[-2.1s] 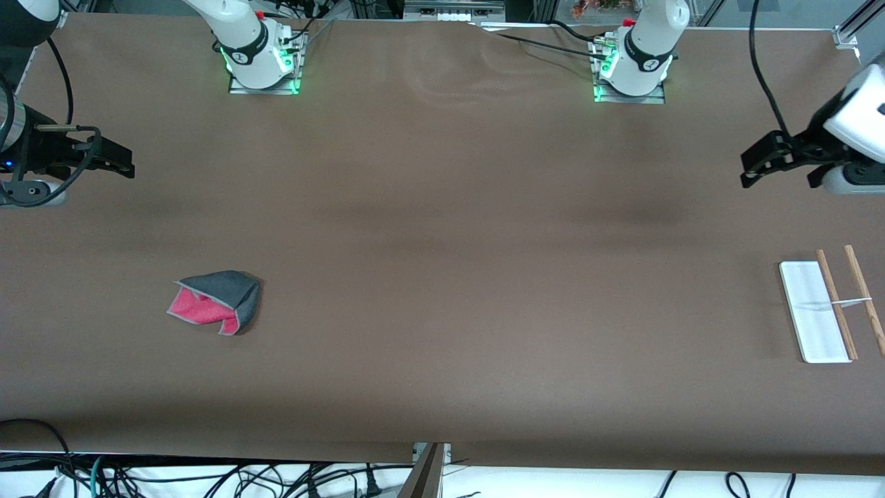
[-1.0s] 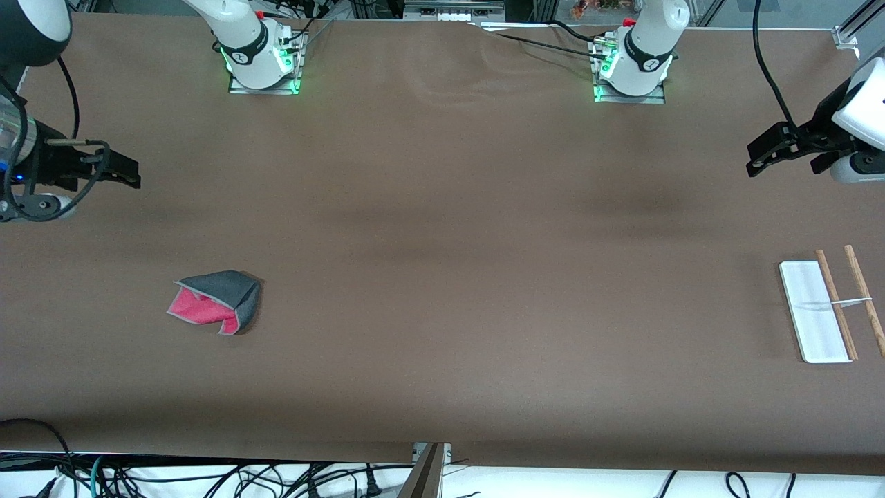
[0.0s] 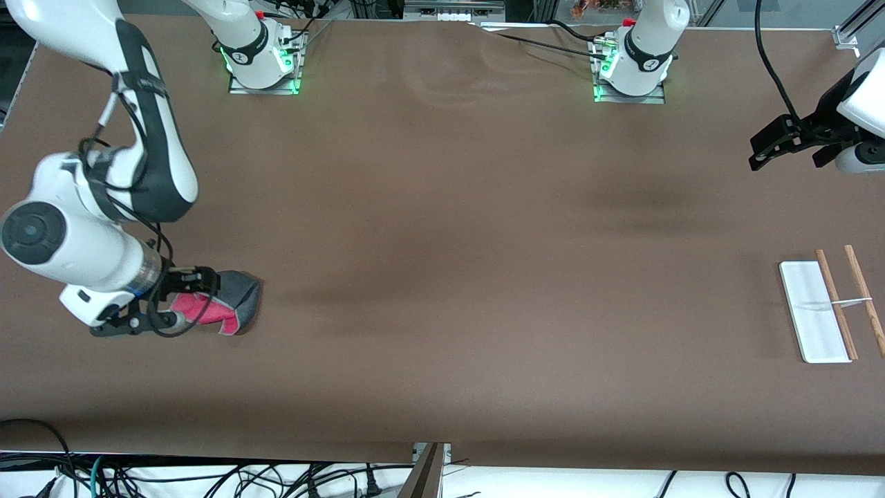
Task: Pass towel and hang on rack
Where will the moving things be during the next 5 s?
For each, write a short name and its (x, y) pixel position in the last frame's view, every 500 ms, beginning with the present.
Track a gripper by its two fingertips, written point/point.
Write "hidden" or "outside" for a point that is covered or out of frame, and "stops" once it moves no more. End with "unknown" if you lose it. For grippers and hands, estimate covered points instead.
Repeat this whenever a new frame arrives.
grey and pink towel: (217, 300) (217, 300) (217, 300) (217, 300) (217, 300) (217, 300) (218, 301) (221, 302) (221, 303) (281, 322) (369, 282)
robot's right gripper: (166, 297)/(213, 292) (195, 337)/(238, 332) (215, 341)/(254, 340) (224, 340)/(260, 342) (225, 338)/(260, 341) (221, 331)/(257, 334) (227, 324)/(257, 328) (233, 327)/(242, 328) (229, 321)/(230, 321) (273, 310)/(274, 309) (370, 257)/(371, 257)

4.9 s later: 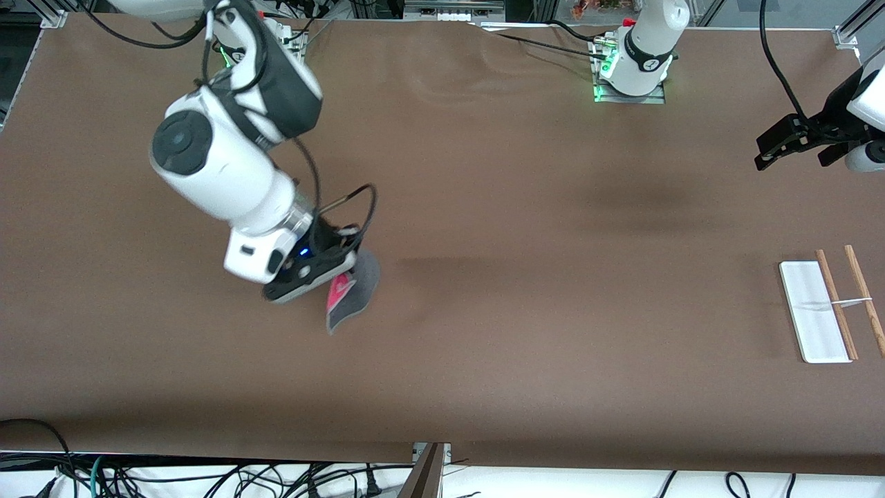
grey and pink towel: (351, 289) (416, 264) (458, 236) (487, 214) (499, 212) (492, 233) stops
robot's left gripper: (759, 164)/(818, 160) (729, 201)/(782, 198) (700, 212)/(749, 216) (653, 230)/(695, 243) (625, 235)/(657, 263) (598, 236)/(618, 275) (535, 251)/(547, 292) (510, 268)/(521, 310) (503, 273)/(510, 315) (514, 277)/(515, 317) (515, 278)/(515, 318)
robot's right gripper: (345, 272)/(346, 272) (424, 236)/(425, 235) (472, 210)/(472, 209) (509, 179)/(510, 179) (521, 181)/(521, 180) (512, 207)/(513, 206) stops

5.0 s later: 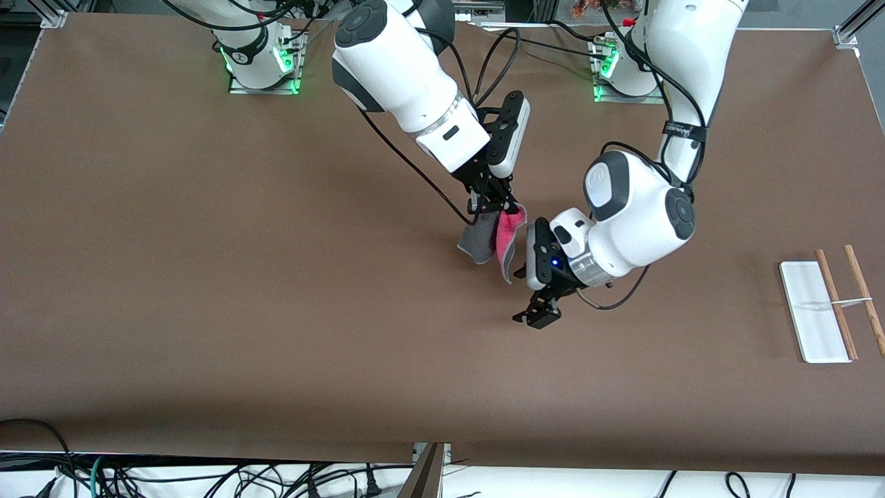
grey and pink towel: (494, 237) (494, 237) (495, 238) (499, 243) (496, 243) (499, 243) (528, 271) (608, 291) (691, 293) (775, 296) (837, 296)
robot's left gripper: (516, 278)/(515, 319) (526, 272)/(527, 313) (533, 248)/(535, 288) (507, 235)/(511, 276) (501, 242)/(503, 268) (505, 258)/(506, 259) (537, 270)/(538, 272) (645, 291)/(646, 292) (775, 292)/(776, 293) (833, 289)/(834, 290) (874, 298)/(875, 299)
robot's right gripper: (514, 212)/(514, 211) (514, 212)/(514, 211) (517, 213)/(518, 212) (521, 216)/(521, 216) (520, 218)/(520, 218) (521, 218)/(521, 217) (520, 225)/(529, 200) (495, 249)/(513, 204) (443, 285)/(469, 240) (297, 316)/(335, 275) (98, 288)/(154, 258)

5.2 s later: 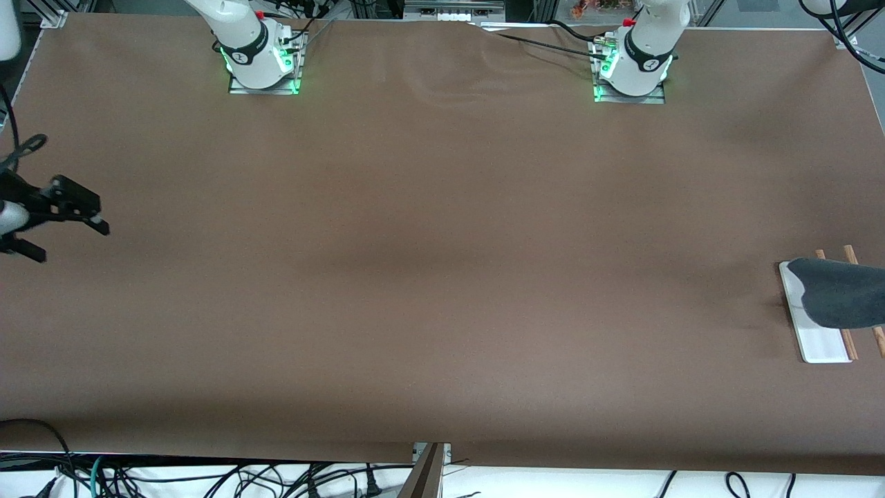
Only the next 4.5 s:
robot's left gripper: outside outside outside outside outside outside (865, 244)/outside (809, 196)/(867, 214) (764, 178)/(817, 185) (778, 164)/(834, 166)
robot's right gripper: (46, 255)/(105, 231) (49, 178)/(104, 184) (56, 168)/(110, 176) (48, 140)/(105, 145) (54, 135)/(111, 132) (66, 140)/(123, 136) (59, 165)/(117, 161) stops

